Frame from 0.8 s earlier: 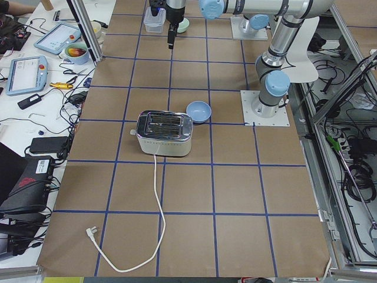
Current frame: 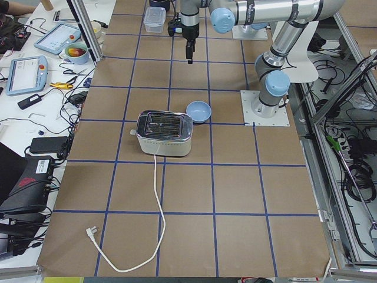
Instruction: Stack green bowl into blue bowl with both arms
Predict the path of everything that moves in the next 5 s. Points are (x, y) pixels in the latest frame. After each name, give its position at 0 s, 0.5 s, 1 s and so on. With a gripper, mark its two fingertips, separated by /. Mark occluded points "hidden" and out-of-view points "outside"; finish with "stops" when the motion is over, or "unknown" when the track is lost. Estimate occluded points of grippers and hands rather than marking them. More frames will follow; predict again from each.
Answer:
blue bowl: (199, 111) (199, 111) (198, 110) (196, 107) (195, 104) (186, 89) (176, 71) (169, 58) stops
right gripper: (190, 64)/(190, 60) (198, 85)/(198, 82) (200, 94)/(200, 91) (198, 95)/(198, 92) (196, 96)/(196, 94) (186, 81)/(186, 79) (174, 63)/(174, 61) (167, 50)/(167, 48) (167, 47)/(167, 44) (164, 45)/(164, 42) (163, 43)/(163, 40)

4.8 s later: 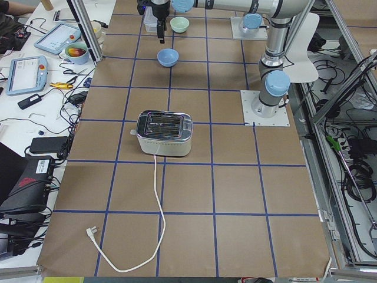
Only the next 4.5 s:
green bowl: (180, 24) (180, 24) (179, 25) (178, 28) (173, 37) (169, 46) (168, 52) (168, 55) stops
right gripper: (162, 43)/(162, 40) (164, 44)/(164, 41) (167, 45)/(167, 42) (169, 45)/(169, 42) stops
left gripper: outside outside (179, 21)/(179, 18) (178, 23)/(178, 20) (174, 32)/(174, 29) (170, 41)/(170, 38) (166, 41)/(166, 38) (164, 39)/(164, 36) outside outside

